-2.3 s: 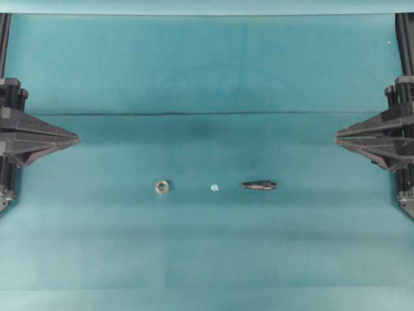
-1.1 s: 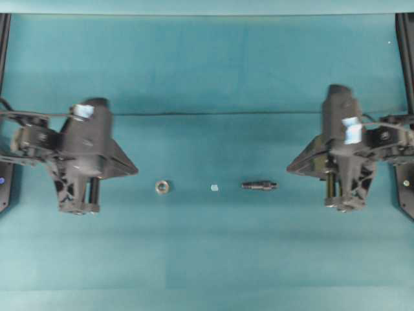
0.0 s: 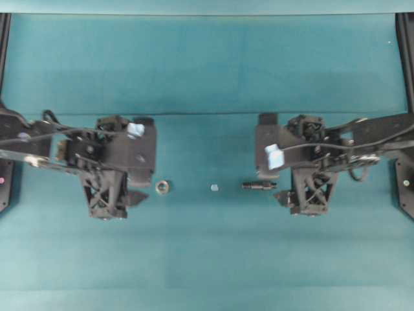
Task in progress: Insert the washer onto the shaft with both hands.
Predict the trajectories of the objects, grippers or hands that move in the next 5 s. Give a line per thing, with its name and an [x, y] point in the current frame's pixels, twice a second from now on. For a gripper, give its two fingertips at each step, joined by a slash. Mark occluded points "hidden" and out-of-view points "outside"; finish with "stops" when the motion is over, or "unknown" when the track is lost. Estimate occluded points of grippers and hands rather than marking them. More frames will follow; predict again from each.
robot's left gripper: [156, 162]/[154, 200] [158, 166]/[156, 204] [159, 169]/[157, 206] [169, 172]/[167, 208] [171, 168]/[170, 203] [172, 170]/[171, 205] [170, 173]/[169, 208] stops
robot's right gripper: [278, 198]/[277, 159] [270, 200]/[268, 160] [267, 202]/[265, 163] [264, 204]/[263, 166] [266, 205]/[265, 167] [264, 205]/[263, 168] [264, 204]/[262, 168] [265, 204]/[264, 168] [272, 203]/[268, 168] [271, 202]/[268, 168] [270, 199]/[268, 165]

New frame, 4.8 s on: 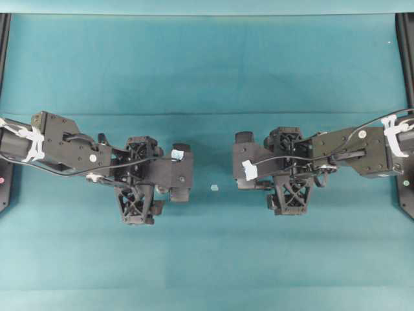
silver metal washer: [162, 187] [162, 187] [162, 187] [162, 188] [161, 188] [161, 189] [162, 189] [161, 188] [160, 187] [168, 185] [175, 180]
dark metal shaft: [259, 185] [259, 185] [259, 185] [259, 185] [259, 185] [259, 185] [259, 187] [257, 187] [253, 185] [248, 181] [242, 184]
robot's left gripper: [168, 174]/[167, 209] [167, 174]/[165, 209] [166, 176]/[165, 208] [162, 185]/[161, 199] [162, 185]/[161, 199] [163, 185]/[163, 199] [165, 185]/[164, 199] [167, 184]/[166, 198] [167, 184]/[166, 198] [171, 178]/[171, 193] [175, 169]/[175, 185]
robot's right gripper: [270, 200]/[268, 165] [270, 199]/[268, 165] [270, 199]/[268, 165] [265, 185]/[265, 180] [267, 188]/[266, 184] [267, 189]/[266, 185] [266, 191]/[266, 186] [267, 192]/[266, 188] [265, 192]/[265, 187] [256, 187]/[256, 183] [254, 188]/[254, 184]

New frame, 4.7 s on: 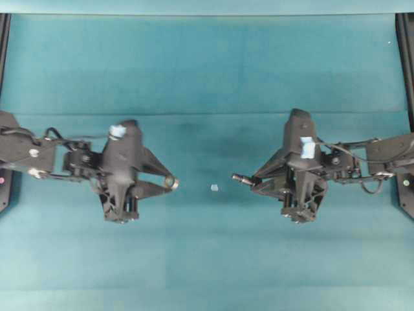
silver metal washer: [171, 183] [177, 178] [182, 179] [186, 179] [196, 185] [201, 186] [205, 187] [211, 188] [217, 189] stops
dark metal shaft: [248, 180] [239, 187] [235, 188] [232, 189] [219, 189] stops
robot's left gripper: [173, 174]/[173, 190] [178, 169]/[178, 185] [182, 170]/[183, 186] [184, 171]/[184, 186] [196, 175]/[196, 191] [202, 176]/[202, 192] [206, 177]/[206, 192] [213, 178]/[213, 194] [215, 180]/[215, 195] [221, 181]/[222, 196] [221, 181]/[221, 196]
robot's right gripper: [257, 187]/[257, 182] [247, 192]/[248, 187] [243, 195]/[244, 191] [242, 195]/[242, 191] [229, 195]/[229, 190] stops

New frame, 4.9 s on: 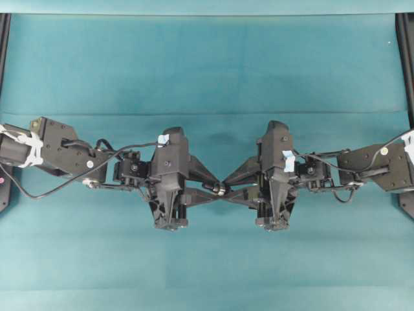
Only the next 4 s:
robot's left gripper: [221, 181]/[221, 196] [221, 181]/[222, 197] [221, 167]/[223, 206] [219, 169]/[220, 207] [188, 172]/[189, 209] [174, 173]/[175, 209] [166, 173]/[167, 209] stops

